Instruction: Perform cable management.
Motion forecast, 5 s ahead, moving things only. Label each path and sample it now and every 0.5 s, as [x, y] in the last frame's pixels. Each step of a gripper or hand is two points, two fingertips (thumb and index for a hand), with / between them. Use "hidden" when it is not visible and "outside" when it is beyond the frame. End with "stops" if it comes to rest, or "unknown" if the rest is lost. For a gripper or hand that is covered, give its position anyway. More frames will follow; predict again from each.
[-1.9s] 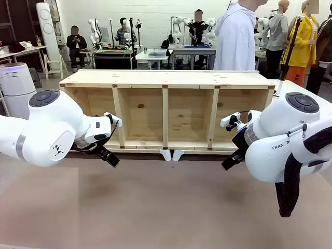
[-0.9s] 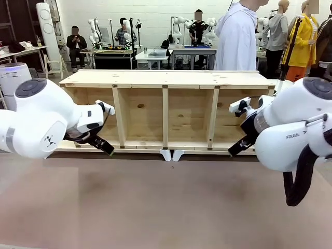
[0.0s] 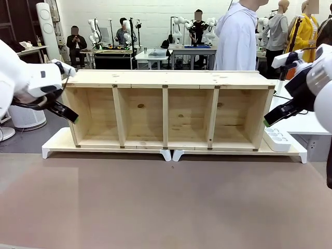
robot's left gripper: [78, 121]/[57, 110] [49, 101]/[21, 90] [45, 100]/[16, 89] stops
robot's right gripper: [292, 113]/[267, 123] [318, 106]/[287, 116] [325, 105]/[292, 114] stops

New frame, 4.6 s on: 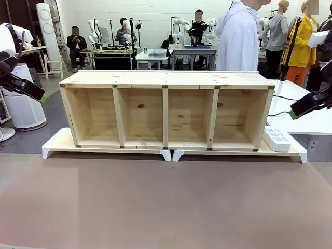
black power cord with plug: [284, 111] [284, 111] [284, 111] [284, 111] [282, 110] [239, 89] [179, 59] hidden hidden hidden hidden
hand on the left: outside outside outside outside outside [219, 48]/[220, 50] [147, 30]/[143, 28] outside outside outside outside

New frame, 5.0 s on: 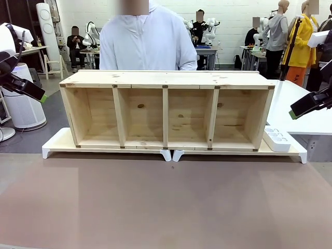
black power cord with plug: hidden hidden hidden hidden [118, 164] [118, 171] [115, 179] [114, 181] stops
robot's right gripper: [325, 105]/[292, 114] [325, 105]/[292, 114] [325, 105]/[292, 114] [325, 105]/[292, 114] [325, 105]/[292, 114] [325, 105]/[292, 114] [325, 105]/[292, 114] [325, 105]/[292, 114] [325, 105]/[292, 114] [318, 106]/[287, 116] [262, 101]/[241, 113]

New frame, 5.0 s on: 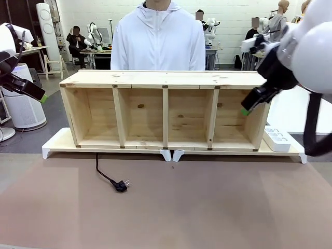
robot's right gripper: [262, 101]/[241, 113] [218, 107]/[204, 119] [183, 117]/[171, 128] [159, 132]/[150, 143] [141, 150]/[132, 161] [128, 161]/[117, 172] [125, 168]/[112, 180] [125, 172]/[111, 184] [125, 176]/[111, 188] [121, 180]/[113, 187] [118, 183]/[117, 184]

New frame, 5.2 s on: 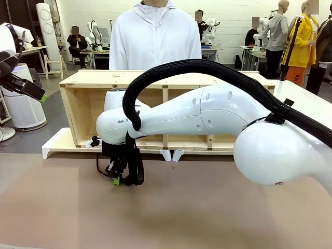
black power cord with plug: [116, 178] [116, 178] [116, 178] [116, 178] [117, 177] [130, 175] [149, 173] [173, 170] [199, 171] [211, 172] [213, 171]
robot's right gripper: [118, 183]/[117, 184] [118, 183]/[117, 184] [118, 182]/[117, 184] [118, 182]/[117, 184] [118, 182]/[117, 184] [128, 182]/[126, 184] [150, 177]/[148, 179] [176, 174]/[174, 175] [208, 178]/[205, 180] [223, 180]/[220, 181] [222, 179]/[219, 181]

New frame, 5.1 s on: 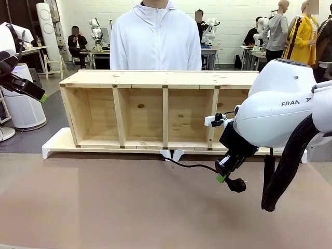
black power cord with plug: [213, 171] [222, 168] [238, 162] [256, 154] [251, 144] [250, 139] [249, 135] [247, 133] [246, 135] stops
robot's right gripper: [222, 179]/[219, 181] [226, 180]/[223, 181] [262, 170]/[259, 171] [310, 162]/[306, 162] [325, 136]/[321, 136] [314, 116]/[311, 117] [305, 107]/[302, 108] [295, 110]/[292, 110] stops

